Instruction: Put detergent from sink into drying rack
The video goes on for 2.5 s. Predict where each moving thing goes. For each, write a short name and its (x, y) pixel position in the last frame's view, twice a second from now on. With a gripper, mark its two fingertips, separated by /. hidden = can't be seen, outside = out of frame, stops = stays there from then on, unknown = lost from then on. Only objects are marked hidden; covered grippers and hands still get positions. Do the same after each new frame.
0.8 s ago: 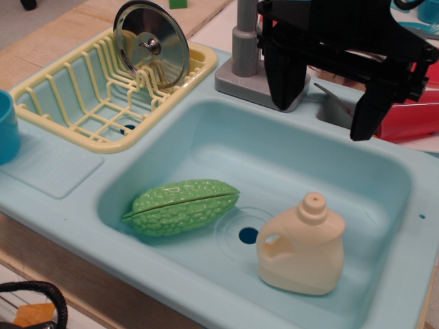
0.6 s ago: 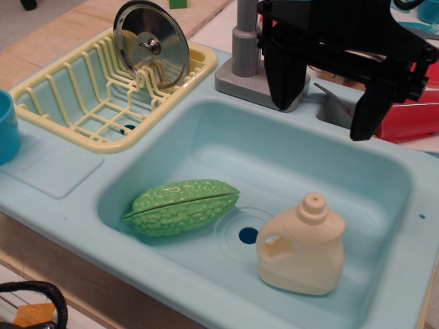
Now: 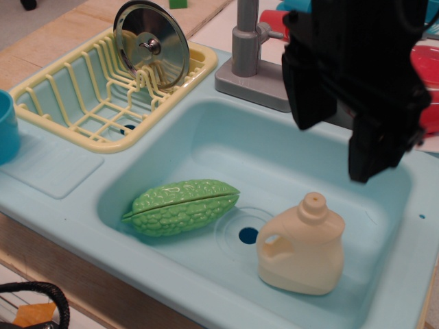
cream detergent bottle: (302, 250) (301, 250) (297, 251) (255, 164) (169, 43) (131, 32)
black robot gripper: (309, 127)/(364, 180) (302, 180)/(341, 235) (294, 233)/(322, 263) (257, 141)/(277, 164) (173, 24)/(189, 45) (137, 10)/(151, 27)

